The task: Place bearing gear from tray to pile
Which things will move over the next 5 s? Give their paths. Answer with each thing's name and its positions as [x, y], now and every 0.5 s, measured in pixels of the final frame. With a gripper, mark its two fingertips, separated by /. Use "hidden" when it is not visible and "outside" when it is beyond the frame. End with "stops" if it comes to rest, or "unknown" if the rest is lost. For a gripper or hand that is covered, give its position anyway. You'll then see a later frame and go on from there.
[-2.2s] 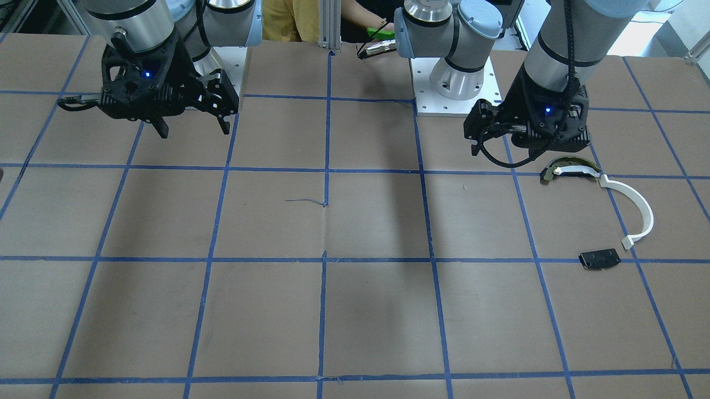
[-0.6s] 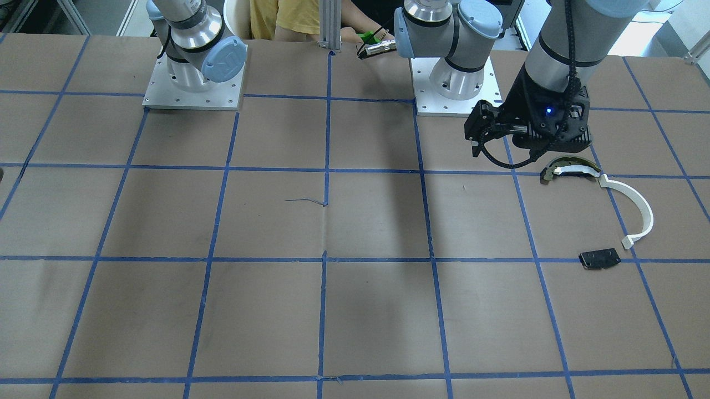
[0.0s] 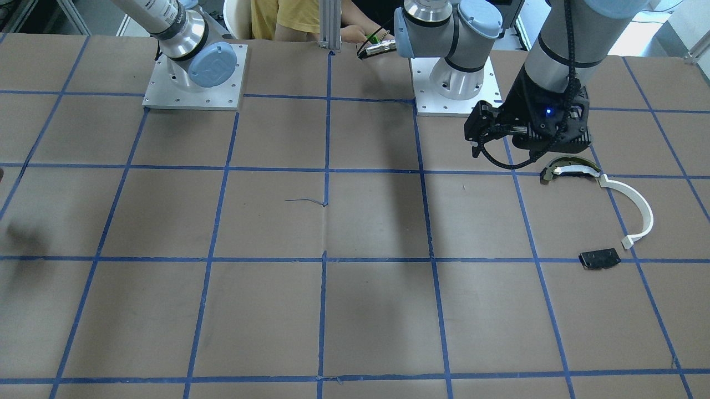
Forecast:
robot's right gripper: outside outside outside outside outside outside outside [107, 232]/[95, 233] [281, 220]/[270, 220] [348, 216]/[337, 216] [334, 225]/[295, 227]

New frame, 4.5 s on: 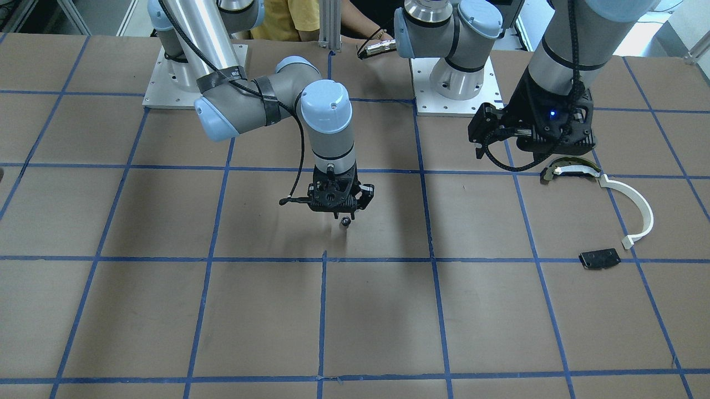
robot's left gripper: [531, 160]/[479, 156] [529, 164]/[478, 160] [483, 184]/[435, 177] [417, 205]/[375, 195] [382, 216]/[343, 205] [371, 222]/[335, 210] [368, 224]/[335, 214] [365, 224]/[338, 216] [362, 224]/[338, 216] [354, 222]/[344, 219] [376, 235]/[365, 233]
robot's right gripper: [349, 216]/[337, 216] [327, 226]/[286, 228] [150, 218]/[100, 219] outside outside outside outside outside outside outside outside

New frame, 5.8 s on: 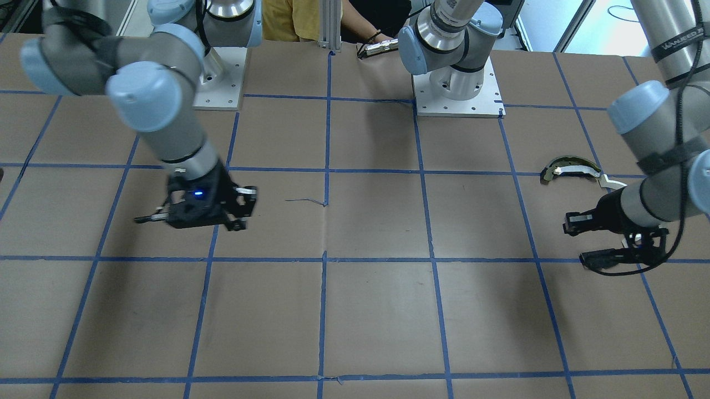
small black bearing gear: [566, 228] [577, 224] [587, 220] stops
robot's left gripper: [570, 230]/[560, 230] [604, 211]/[595, 212] [600, 217]/[592, 218] [603, 213]/[586, 215] [619, 220]/[584, 223] [550, 254]/[509, 252] [439, 255]/[397, 249] [393, 241]/[354, 233] [386, 240]/[349, 231] [381, 237]/[348, 229] [375, 235]/[354, 230]
robot's right gripper: [238, 226]/[226, 228] [354, 225]/[344, 225] [346, 231]/[316, 231] [240, 201]/[189, 203] [214, 158]/[157, 160] [196, 150]/[136, 150] [195, 143]/[134, 144] [186, 131]/[124, 134] [180, 133]/[117, 137] [175, 135]/[112, 139] [175, 138]/[113, 141]

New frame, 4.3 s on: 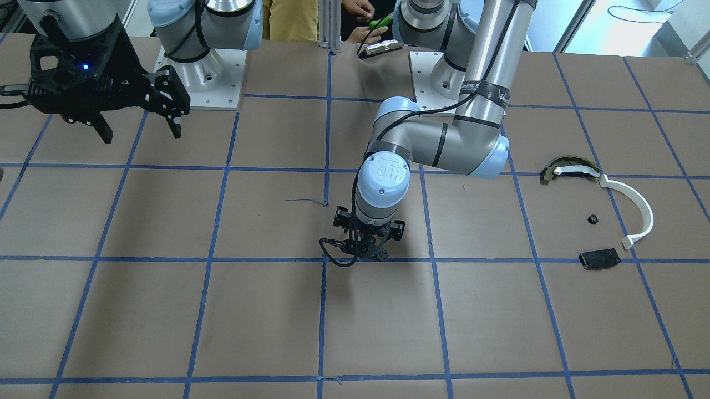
robot's left gripper: [383, 238]/[348, 229] [378, 237]/[350, 230] [371, 231]/[359, 228] [385, 233]/[375, 231] [500, 238]/[489, 238] [598, 218]/[588, 219] [601, 222]/[591, 223] [597, 222]/[587, 223] [596, 221]/[585, 221] [607, 219]/[580, 220] [632, 229]/[590, 231]

